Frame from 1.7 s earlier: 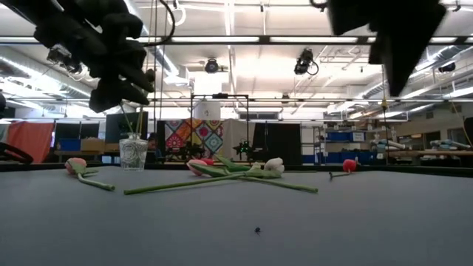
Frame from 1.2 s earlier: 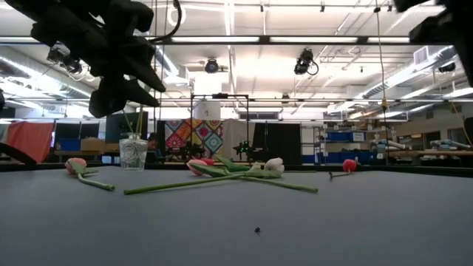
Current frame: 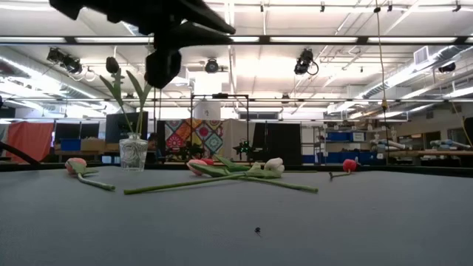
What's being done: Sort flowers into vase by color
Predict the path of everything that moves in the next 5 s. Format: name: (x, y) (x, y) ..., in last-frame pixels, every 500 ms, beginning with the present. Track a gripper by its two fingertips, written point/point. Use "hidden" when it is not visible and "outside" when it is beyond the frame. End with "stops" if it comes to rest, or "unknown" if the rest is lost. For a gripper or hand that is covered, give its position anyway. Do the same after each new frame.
robot's left gripper: (233, 40)/(235, 32) (247, 24)/(249, 17) (248, 28)/(250, 21) (249, 37)/(252, 29) (246, 62)/(252, 49) (212, 107)/(220, 98) (196, 122)/(204, 115) (191, 124)/(198, 116) (188, 124)/(196, 116) (165, 136)/(174, 129) (184, 132)/(193, 124)
robot's right gripper: outside outside outside (355, 61)/(366, 79) (332, 133)/(352, 143) (337, 171)/(356, 176) (339, 179)/(354, 180) (345, 175)/(352, 176) (338, 174)/(342, 175) (330, 174)/(331, 174) (325, 173)/(331, 175)

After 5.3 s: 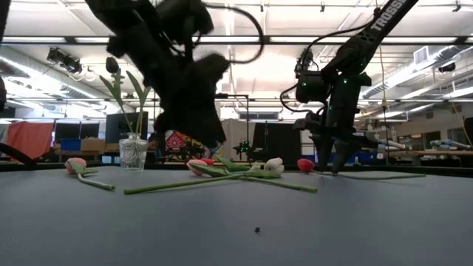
white tulip: (225, 177) (228, 178) (232, 177) (237, 163) (243, 148) (244, 128) (232, 88) (220, 49) (220, 48) (218, 39) (216, 29)
robot's left gripper: (216, 147)/(224, 141) (231, 181)/(239, 177) (242, 184)/(244, 183) (240, 181)/(240, 180) (243, 171)/(243, 171) (254, 117)/(254, 117) (239, 59)/(239, 59) (224, 46)/(224, 46) (223, 45)/(223, 45) (223, 36)/(223, 36) (222, 22)/(222, 22)
robot's right gripper: (320, 171)/(332, 175) (312, 148)/(325, 153) (309, 140)/(322, 146) (304, 133)/(317, 139) (302, 116)/(314, 123) (303, 115)/(314, 122) stops

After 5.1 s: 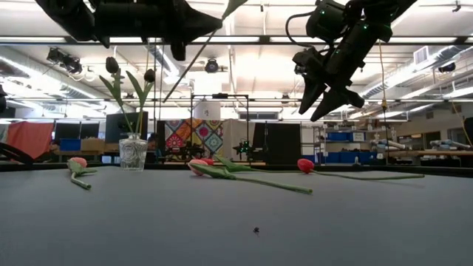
white tulip: (216, 29) (197, 16) (145, 55) (142, 74) (144, 83) (147, 81) (148, 82) (150, 86) (151, 98) (152, 104) (152, 104)
robot's left gripper: (222, 23)/(222, 23) (200, 9)/(200, 8) (147, 46)/(147, 46) (142, 61)/(142, 61) (145, 68)/(145, 68) (147, 70)/(148, 70) (155, 73)/(156, 73) (154, 79)/(155, 79) (149, 83)/(155, 80) (153, 76)/(160, 73) (160, 72)/(164, 68)
robot's right gripper: (299, 114)/(311, 121) (297, 111)/(308, 118) (294, 107)/(305, 114) (288, 103)/(299, 111) (277, 92)/(286, 100) (277, 91)/(285, 99) (275, 88)/(282, 96) (274, 86)/(282, 95) (274, 84)/(282, 94) (278, 86)/(286, 95) (346, 118)/(360, 127)

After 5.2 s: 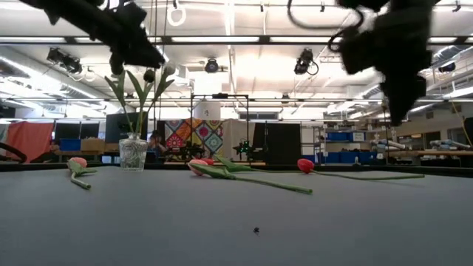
white tulip: hidden hidden hidden hidden hidden (321, 28) (305, 29) (289, 30) (273, 31) (235, 35) (203, 35)
robot's left gripper: (160, 67)/(164, 61) (163, 37)/(166, 30) outside outside outside (211, 6)/outside (268, 31)/(266, 27) (274, 39)/(272, 38) (262, 43)/(261, 43) (220, 52)/(220, 52) (208, 22)/(208, 22)
robot's right gripper: (395, 117)/(397, 126) outside outside outside outside (323, 23)/(325, 29) (306, 4)/(308, 9) (303, 1)/(306, 6) (290, 8)/(293, 24) (286, 17)/(291, 48) (296, 6)/(300, 31)

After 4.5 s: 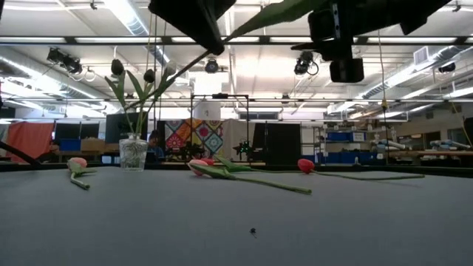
white tulip: (235, 35) (203, 35) (185, 54) (163, 57) (146, 72) (141, 77) (139, 79) (140, 89) (142, 96) stops
robot's left gripper: (220, 52)/(220, 52) (208, 22)/(208, 22) (189, 62)/(189, 61) (162, 57)/(162, 57) (148, 68)/(148, 68) (141, 73)/(141, 73) (140, 69)/(140, 69) (139, 85)/(139, 84) (142, 100)/(149, 95) (137, 107)/(146, 102) (113, 89)/(123, 84)
robot's right gripper: (286, 17)/(291, 48) (296, 6)/(300, 31) (273, 57)/(281, 76) (264, 88)/(274, 105) (267, 101)/(277, 116) (267, 104)/(277, 118) (265, 103)/(274, 117) (265, 103)/(274, 117) (265, 102)/(274, 117) (298, 108)/(313, 127) (336, 129)/(351, 147)

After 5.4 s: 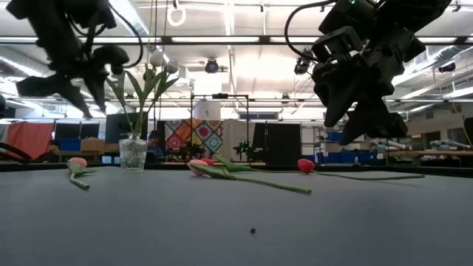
light pink tulip: (78, 171) (78, 172) (91, 150) (112, 112) hidden hidden hidden hidden hidden hidden hidden
robot's left gripper: (91, 117)/(104, 111) (73, 162)/(86, 158) (71, 178)/(80, 177) (107, 145)/(108, 145) (142, 12)/(142, 12) outside outside outside outside outside outside
robot's right gripper: (329, 126)/(342, 144) (337, 122)/(349, 142) (350, 122)/(359, 142) (356, 126)/(366, 146) (334, 86)/(352, 113) (300, 8)/(309, 36) (313, 18)/(324, 45) (313, 26)/(324, 52) (312, 27)/(323, 53) (315, 25)/(328, 52) (326, 50)/(343, 76)

